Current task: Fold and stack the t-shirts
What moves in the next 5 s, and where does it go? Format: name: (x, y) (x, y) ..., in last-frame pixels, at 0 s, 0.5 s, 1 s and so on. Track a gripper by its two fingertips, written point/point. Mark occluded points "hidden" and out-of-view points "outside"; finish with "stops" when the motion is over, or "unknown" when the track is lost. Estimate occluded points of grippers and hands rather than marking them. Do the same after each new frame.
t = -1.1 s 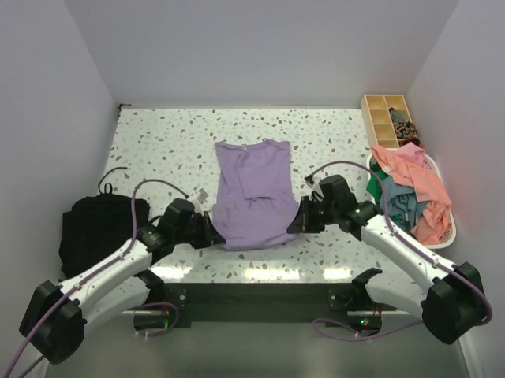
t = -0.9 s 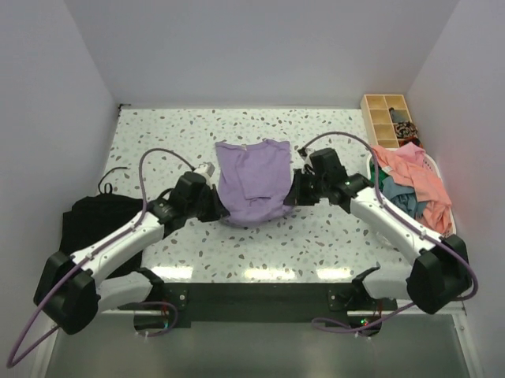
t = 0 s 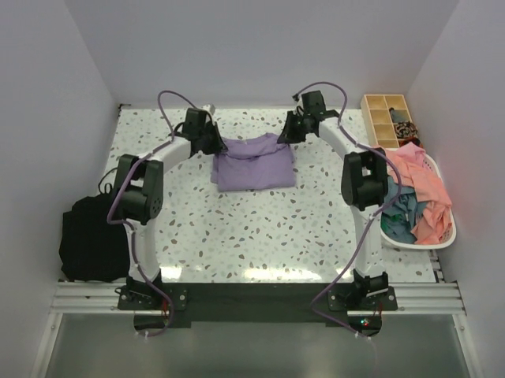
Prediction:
robot's left gripper: (226, 149)/(226, 149) (203, 132)/(215, 129) (237, 133)/(247, 132) (241, 150)/(250, 149) (236, 137)/(246, 136) (223, 138)/(233, 137) (207, 143)/(219, 141) (217, 159)/(228, 158) (224, 167)/(225, 167) (211, 173)/(211, 173) (206, 164)/(215, 161)
robot's right gripper: (279, 142)/(280, 142) (289, 124)/(303, 127) (271, 129)/(284, 131) (264, 142)/(277, 144) (261, 134)/(274, 136) (266, 131)/(279, 133) (292, 129)/(307, 131) (285, 143)/(298, 145) (283, 153)/(284, 154) (282, 161)/(283, 161) (288, 159)/(297, 162)

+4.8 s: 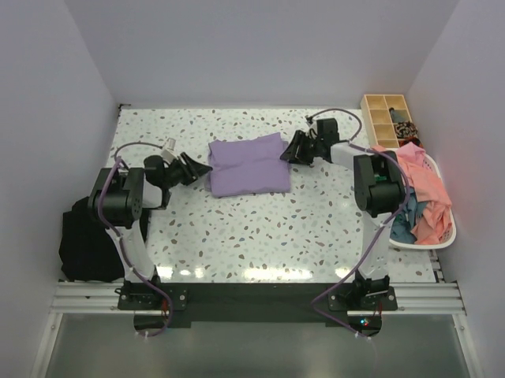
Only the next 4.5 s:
purple t-shirt: (249, 166) (249, 166) (249, 166) (252, 167) (260, 167) (208, 127) (170, 125) (147, 125) stops
robot's left gripper: (207, 171)/(212, 168) (206, 170)/(218, 167) (201, 167)/(215, 164) (221, 171)/(232, 168) (243, 171)/(244, 171) (195, 113)/(195, 112) (147, 127)/(147, 127) (117, 124)/(128, 120) (141, 87)/(167, 89) (223, 137)/(248, 145)
robot's right gripper: (281, 158)/(289, 161) (291, 152)/(301, 155) (287, 160)/(297, 163) (280, 156)/(288, 160) (276, 157)/(283, 160) (282, 170)/(291, 173) (284, 169)/(294, 172) (276, 176)/(286, 178) (275, 178)/(285, 180) (286, 171)/(311, 169)

